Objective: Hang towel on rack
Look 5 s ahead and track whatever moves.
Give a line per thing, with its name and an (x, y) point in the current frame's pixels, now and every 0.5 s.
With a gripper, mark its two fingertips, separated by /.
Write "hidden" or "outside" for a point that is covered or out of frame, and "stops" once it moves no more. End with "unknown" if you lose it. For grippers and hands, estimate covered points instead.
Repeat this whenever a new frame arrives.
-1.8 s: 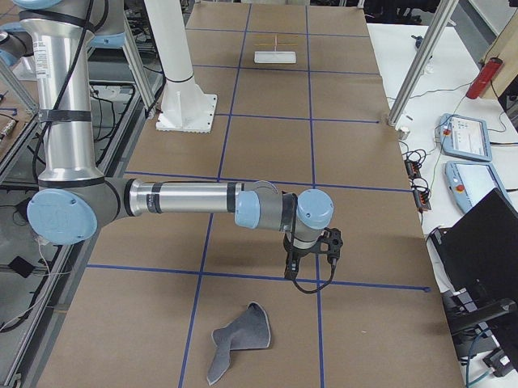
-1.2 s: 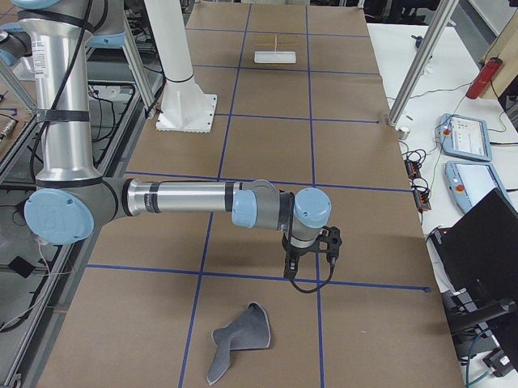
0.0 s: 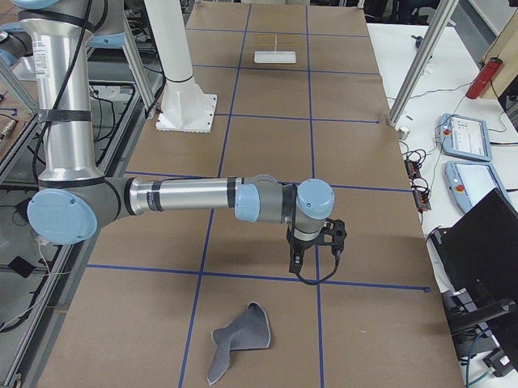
dark grey towel: (240, 338) (240, 338) (240, 338) (240, 338) (240, 338) (244, 336) (252, 333) (262, 323) (290, 257) (317, 192) (321, 152)
right gripper: (295, 273)/(296, 265) (288, 292)/(288, 284) (282, 311)/(279, 302) (272, 326)/(268, 318) (259, 339)/(255, 330) (258, 341)/(254, 334) (265, 337)/(262, 332) (275, 327)/(272, 323) (300, 259)/(297, 256) (325, 192)/(322, 189) (326, 151)/(323, 148)
left gripper: outside outside outside outside outside outside outside outside outside (312, 19)/(319, 22) (310, 29)/(316, 32)

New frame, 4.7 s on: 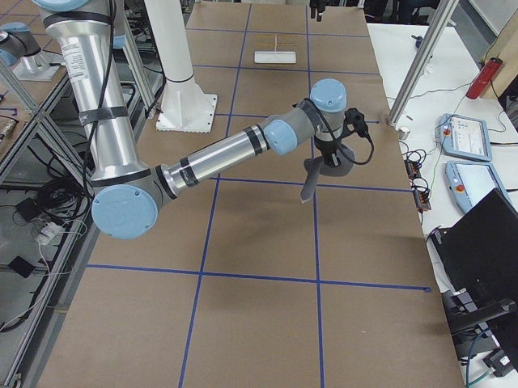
dark grey towel: (328, 167) (316, 143) (304, 119) (293, 95) (291, 94) (290, 103) (289, 112) (298, 99) (300, 73) (302, 46) (295, 41)
right gripper: (334, 167)/(331, 163) (320, 142)/(318, 139) (307, 117)/(304, 114) (293, 92)/(291, 89) (291, 91)/(290, 88) (291, 94)/(290, 90) (291, 98)/(290, 93) (297, 110)/(297, 105) (310, 133)/(313, 128) (322, 155)/(329, 151) (325, 170)/(331, 167)
left gripper: (312, 19)/(319, 22) (308, 35)/(315, 38) (304, 52)/(310, 54) (300, 68)/(306, 71) (299, 77)/(305, 80) (299, 79)/(303, 81) (299, 79)/(302, 81) (300, 69)/(302, 70) (301, 41)/(304, 42) (303, 13)/(305, 14) (296, 10)/(299, 11)

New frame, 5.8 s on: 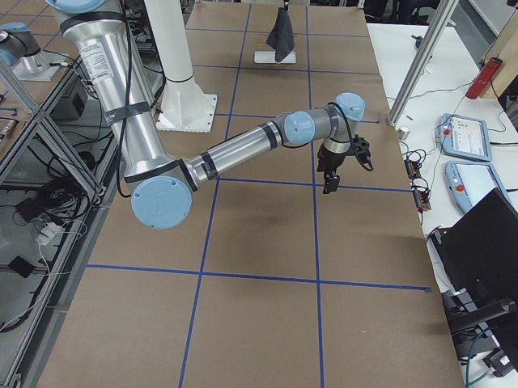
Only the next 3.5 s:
right gripper: (326, 193)/(333, 190) (327, 194)/(334, 191) (324, 205)/(331, 201) (317, 233)/(322, 229) (307, 263)/(310, 258) (287, 292)/(289, 284) (280, 301)/(282, 293) (280, 301)/(282, 293)

